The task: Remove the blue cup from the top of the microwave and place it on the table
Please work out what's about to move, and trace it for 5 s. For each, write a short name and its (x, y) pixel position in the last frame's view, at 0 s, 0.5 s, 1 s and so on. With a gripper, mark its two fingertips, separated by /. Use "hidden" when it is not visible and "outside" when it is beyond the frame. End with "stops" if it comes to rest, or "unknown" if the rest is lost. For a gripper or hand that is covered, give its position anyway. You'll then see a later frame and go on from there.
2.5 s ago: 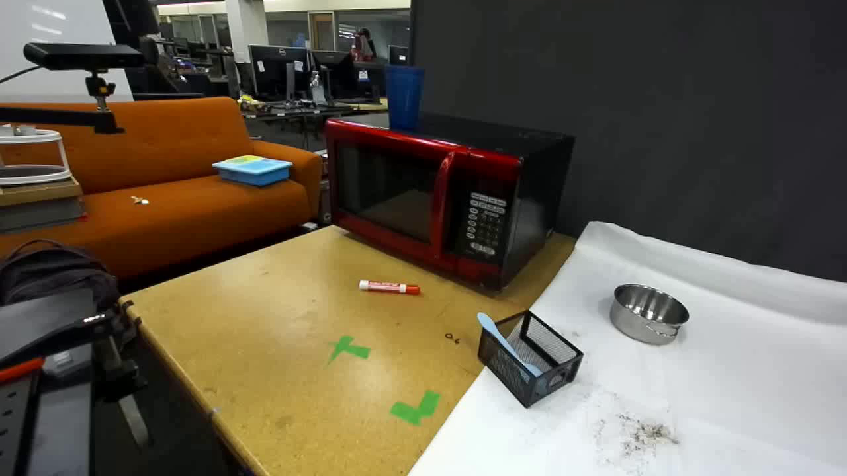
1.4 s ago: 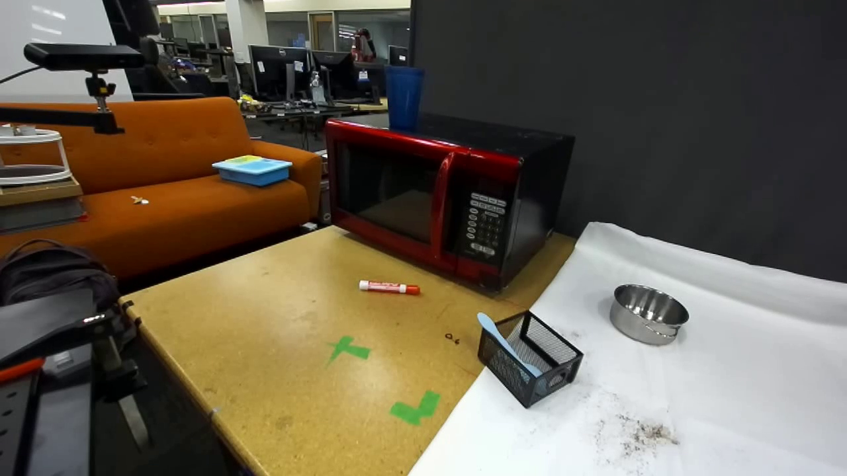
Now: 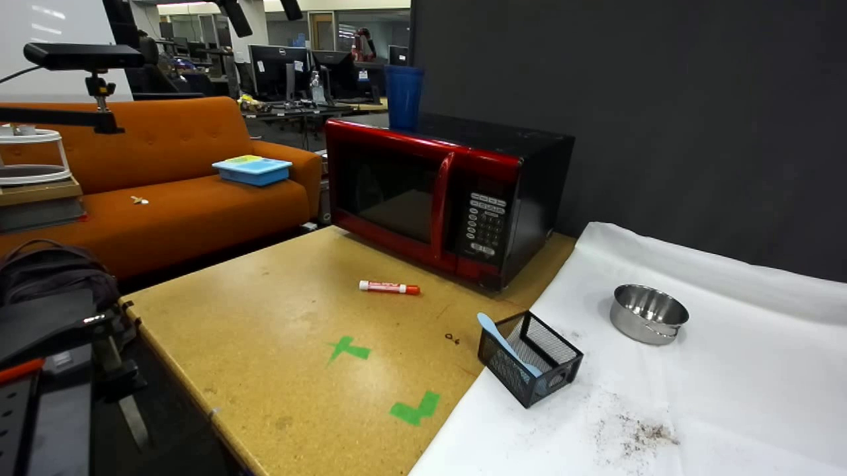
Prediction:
blue plastic cup: (405, 98) (405, 98) (405, 98) (405, 98) (405, 98) (405, 98) (405, 98) (405, 97) (406, 94) (411, 73) (396, 49)
black robot gripper: (245, 34)/(295, 19) (221, 3)/(273, 5) outside outside (323, 26)/(390, 30) (337, 44)/(394, 47) (352, 62)/(398, 64) (368, 73)/(398, 74) (384, 70)/(391, 69) (388, 56)/(394, 54) (369, 28)/(376, 26)

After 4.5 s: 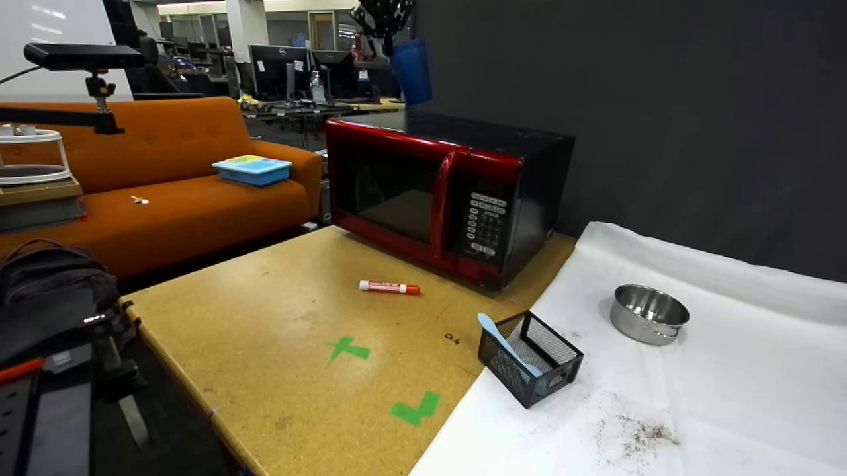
blue plastic cup: (412, 71) (395, 54) (379, 124) (372, 179) (374, 189) (370, 172) (365, 156) (379, 181) (400, 215) (412, 254) (404, 295)
black robot gripper: (388, 56)/(394, 53) (368, 32)/(375, 31) (355, 97)/(361, 95) (341, 147)/(348, 146) (342, 161)/(349, 159) (336, 144)/(343, 141) (330, 128)/(337, 126) (347, 153)/(354, 152) (371, 189)/(378, 188) (383, 228)/(390, 229) (373, 271)/(381, 272)

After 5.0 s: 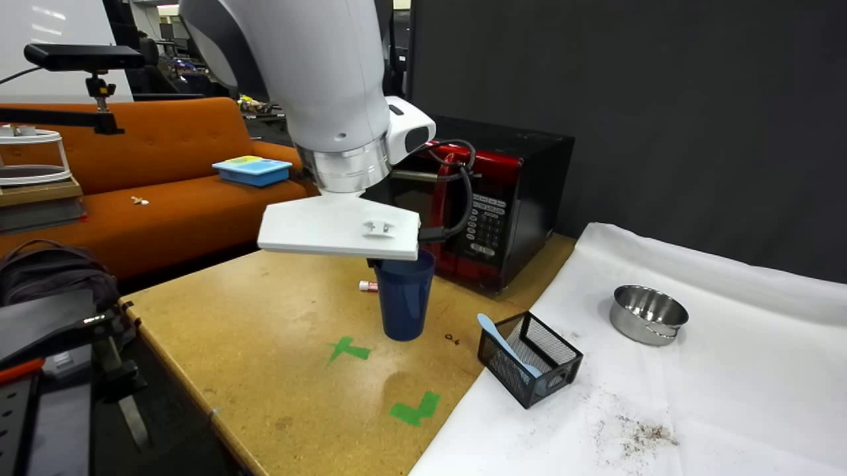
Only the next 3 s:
blue plastic cup: (404, 295) (415, 339) (424, 364) stops
black robot gripper: (373, 271)/(381, 272) (386, 316)/(394, 318) (396, 340)/(404, 343) (377, 337)/(415, 353) (354, 314)/(418, 336) (342, 322)/(416, 346) (333, 343)/(412, 366)

